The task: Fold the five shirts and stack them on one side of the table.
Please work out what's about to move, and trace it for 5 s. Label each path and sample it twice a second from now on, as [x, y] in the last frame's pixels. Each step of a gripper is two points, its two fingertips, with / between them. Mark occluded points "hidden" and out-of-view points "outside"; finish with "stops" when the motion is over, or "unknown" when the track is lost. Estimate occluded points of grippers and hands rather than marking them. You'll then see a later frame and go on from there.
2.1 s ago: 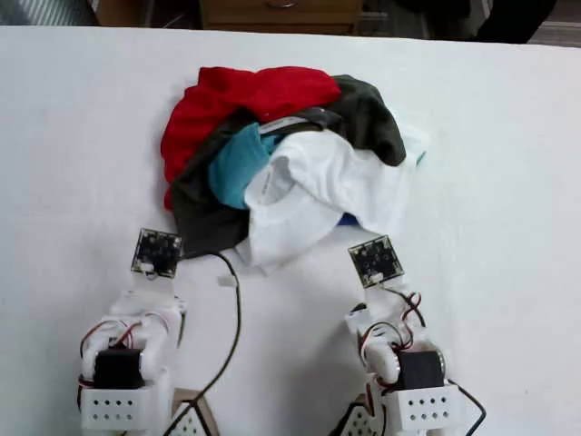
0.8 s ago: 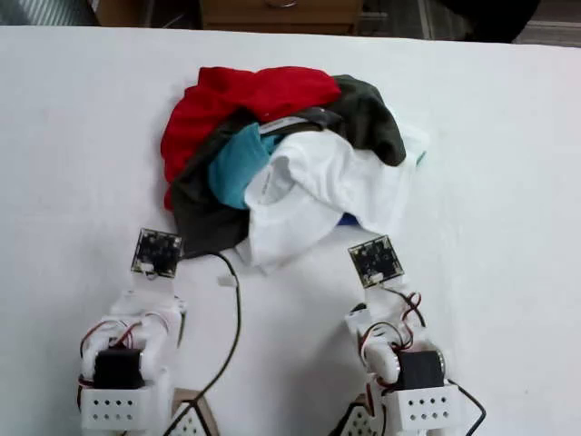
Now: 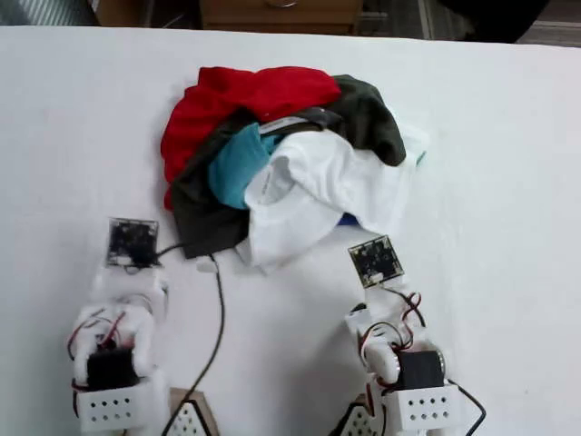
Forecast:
red shirt: [238, 123] [238, 123] [238, 123] [238, 123] [237, 122] [228, 117] [207, 95] [209, 91] [209, 91] [209, 91] [212, 104]
dark grey printed shirt: [272, 162] [272, 162] [272, 162] [272, 162] [270, 161] [254, 158] [218, 142] [218, 142] [218, 142] [218, 142] [214, 137]
white shirt: [325, 189] [325, 189] [325, 189] [325, 189] [321, 190] [260, 192] [27, 186] [14, 189] [17, 197] [21, 205] [22, 207]
teal shirt: [259, 168] [259, 168] [259, 168] [259, 168] [257, 170] [252, 180] hidden [18, 218] [18, 267] [18, 315] [18, 325]
royal blue shirt: [322, 182] [322, 182] [322, 182] [322, 182] [321, 178] [306, 164] [254, 165] [254, 165] [254, 167] [254, 169] [178, 163]
left gripper: [126, 257]/[138, 258] [74, 190]/[96, 190] [150, 160]/[180, 170] [217, 140]/[255, 156] [239, 155]/[279, 163] [229, 163]/[238, 168] outside outside outside [202, 136]/[221, 141] [135, 125]/[146, 128]
right gripper: [374, 285]/[385, 282] [374, 285]/[385, 282] [382, 244]/[398, 239] [396, 209]/[418, 203] [427, 201]/[452, 197] [419, 212]/[444, 207] [414, 207]/[438, 202] [407, 218]/[430, 213] [417, 228]/[441, 222] [428, 238]/[452, 232] [430, 240]/[454, 234]

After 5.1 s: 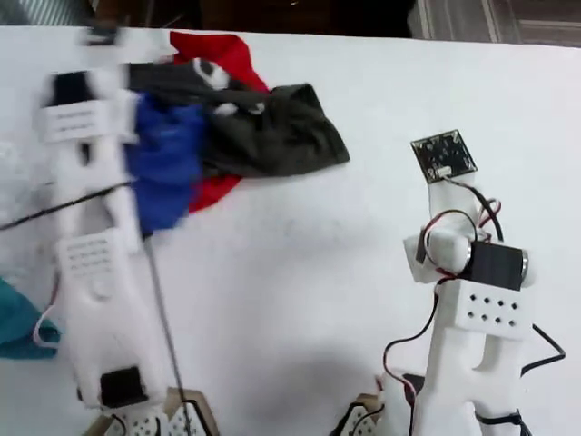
red shirt: [213, 107] [213, 107] [213, 107] [213, 107] [213, 107] [212, 107] [98, 141] [12, 183] [70, 233] [221, 200] [216, 202]
dark grey printed shirt: [213, 136] [195, 136] [195, 136] [195, 136] [195, 136] [189, 139] [90, 183] [20, 212] [92, 194] [239, 225] [227, 213]
royal blue shirt: [159, 162] hidden [4, 286] [5, 307] [5, 307] [5, 307] hidden hidden hidden [5, 307] [5, 307]
left gripper: [118, 123]/[127, 124] outside outside [2, 150]/[32, 141] [168, 125]/[200, 141] [172, 141]/[182, 144] outside outside [44, 138]/[60, 141] [153, 181]/[192, 203] [27, 189]/[102, 191]
right gripper: [430, 240]/[454, 234] [401, 225]/[425, 217] [398, 222]/[421, 216] [396, 229]/[419, 223] [409, 236]/[432, 231] [417, 236]/[440, 231] [411, 235]/[435, 229] [403, 233]/[426, 227] [396, 233]/[420, 227] [409, 238]/[434, 234] [286, 250]/[314, 231]

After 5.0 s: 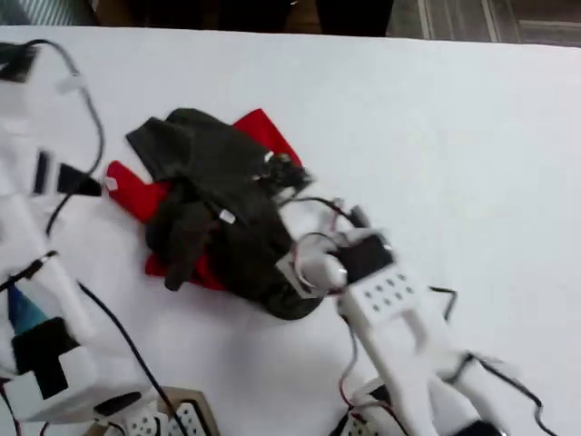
red shirt: [216, 202] [216, 202] [216, 202] [216, 202] [216, 202] [217, 203] [218, 204] hidden hidden [10, 189] [10, 189]
dark grey printed shirt: [227, 213] [227, 213] [232, 212] [305, 205] [463, 252] [536, 277] [516, 267] [472, 263] [452, 263] [432, 269] [405, 289]
left gripper: [27, 189]/[102, 191] [2, 200]/[64, 202] [2, 201]/[69, 208] [36, 202]/[107, 216] [128, 204]/[193, 227] [183, 216]/[224, 238] [192, 227]/[214, 245] outside outside outside outside
right gripper: [286, 250]/[314, 231] [247, 234]/[269, 216] [279, 203]/[292, 194] [408, 170]/[418, 169] [536, 240]/[546, 244] [567, 269]/[577, 274] [542, 230]/[553, 232] [486, 195]/[497, 195] [441, 192]/[453, 190] [396, 187]/[415, 185] [352, 190]/[398, 184]

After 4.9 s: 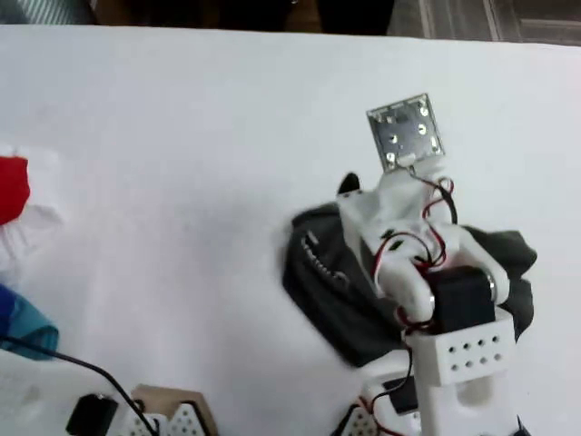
dark grey printed shirt: [405, 289] [405, 289] [405, 289] [405, 289] [405, 289] [389, 276] [351, 267] [306, 266] [269, 265] [263, 265] [256, 265]
left gripper: outside outside [116, 140]/[176, 157] [268, 180]/[298, 213] [306, 203]/[319, 220] [283, 184]/[291, 191] [223, 183]/[231, 190] [156, 208]/[163, 214] [102, 226]/[109, 232] [102, 218]/[109, 225] [102, 211]/[109, 217]
right gripper: [352, 173]/[399, 171] [368, 245]/[409, 233] [434, 271]/[477, 270] [449, 307]/[487, 309] [476, 323]/[496, 327] [478, 317]/[487, 320] [452, 287]/[461, 289] [416, 248]/[425, 248] [383, 217]/[392, 216] [362, 221]/[373, 219] [341, 224]/[353, 221]

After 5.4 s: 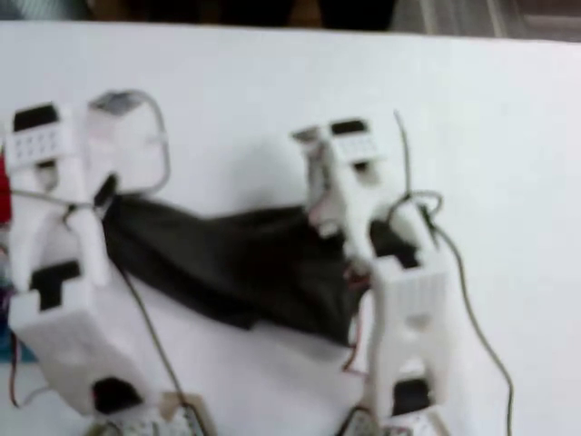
dark grey printed shirt: [251, 265] [247, 256] [244, 247] stops
right gripper: [325, 227]/[338, 223] [325, 203]/[345, 197] [325, 179]/[353, 171] [306, 199]/[335, 187] [306, 223]/[332, 209] [307, 236]/[332, 221] [318, 233]/[342, 219] [331, 227]/[355, 214] [333, 226]/[357, 214] [333, 228]/[356, 215] [329, 231]/[352, 218]

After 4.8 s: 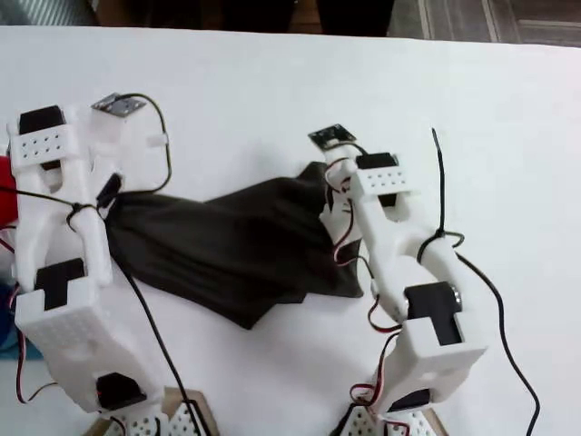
dark grey printed shirt: [243, 246] [243, 246] [243, 246] [243, 246] [243, 246] [243, 246] [247, 243] [272, 233] [277, 169] [288, 201] [300, 233]
left gripper: [101, 207]/[108, 213] [101, 207]/[108, 213] [101, 207]/[108, 213] [101, 207]/[108, 213] [101, 207]/[108, 213] [101, 207]/[108, 213] [104, 207]/[112, 213] [151, 194]/[159, 201] [118, 133]/[127, 139] [138, 193]/[146, 199] [158, 253]/[165, 259]
right gripper: [332, 229]/[356, 216] [323, 234]/[346, 222] [314, 240]/[336, 227] [321, 229]/[343, 218] [323, 232]/[341, 222] [327, 232]/[336, 226] [346, 202]/[356, 197] [390, 173]/[401, 169] [438, 107]/[450, 104] [430, 142]/[442, 138] [423, 176]/[434, 172]

